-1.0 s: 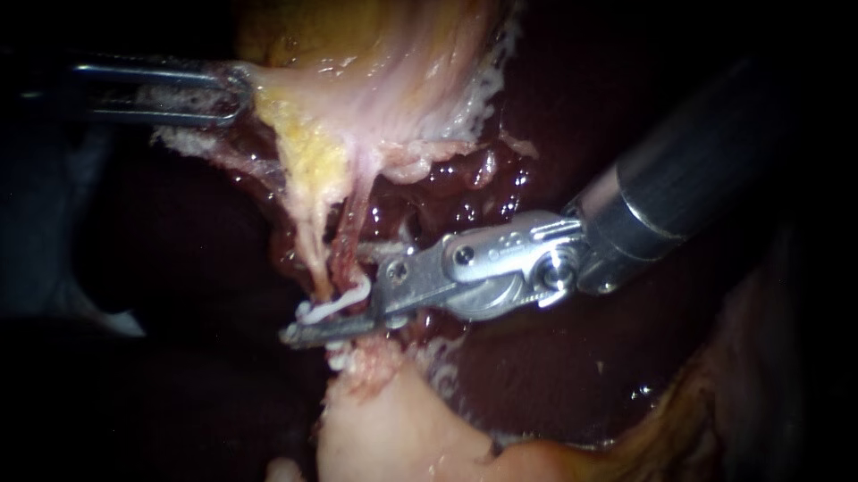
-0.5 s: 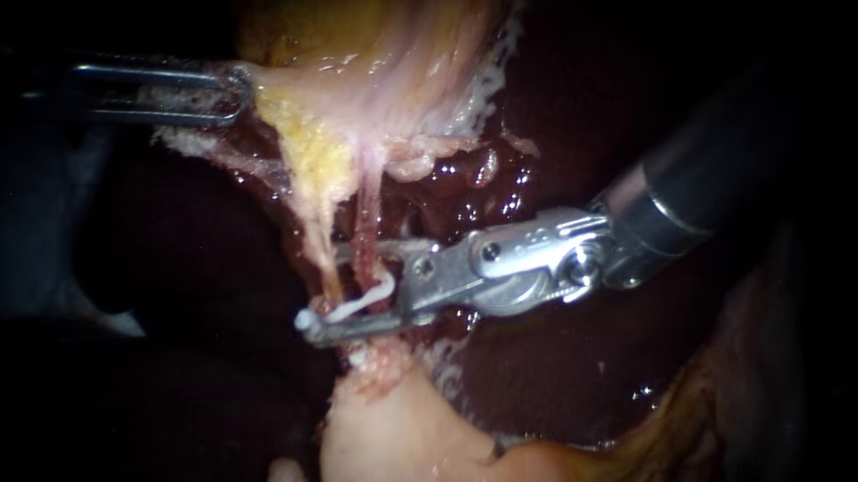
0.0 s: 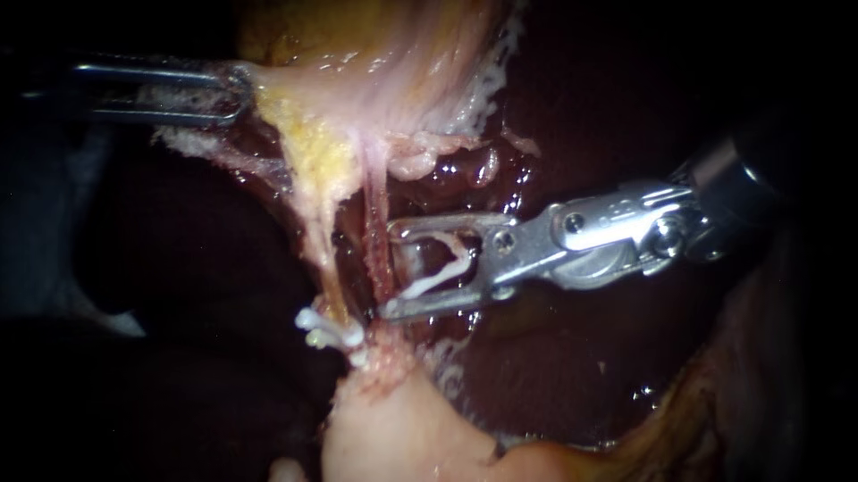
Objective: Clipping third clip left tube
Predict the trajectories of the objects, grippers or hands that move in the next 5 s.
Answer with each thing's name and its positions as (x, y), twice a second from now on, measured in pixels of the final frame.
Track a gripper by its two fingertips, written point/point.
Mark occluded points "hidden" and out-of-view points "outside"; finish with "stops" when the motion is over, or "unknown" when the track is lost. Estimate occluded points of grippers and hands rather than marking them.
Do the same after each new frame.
white surgical clip: (437, 264) (463, 268) (441, 292) (405, 289) (394, 277) (369, 286) (323, 287) (298, 275) (299, 247) (293, 246) (286, 253)
right gripper: (391, 229)/(382, 312) (410, 234)/(408, 320) (383, 256)/(381, 349) (351, 253)/(347, 341) (342, 244)/(338, 325) (321, 254)/(313, 340) (274, 257)/(266, 341) (252, 241)/(241, 321) (250, 216)/(236, 292) (241, 213)/(223, 294) (233, 230)/(220, 283)

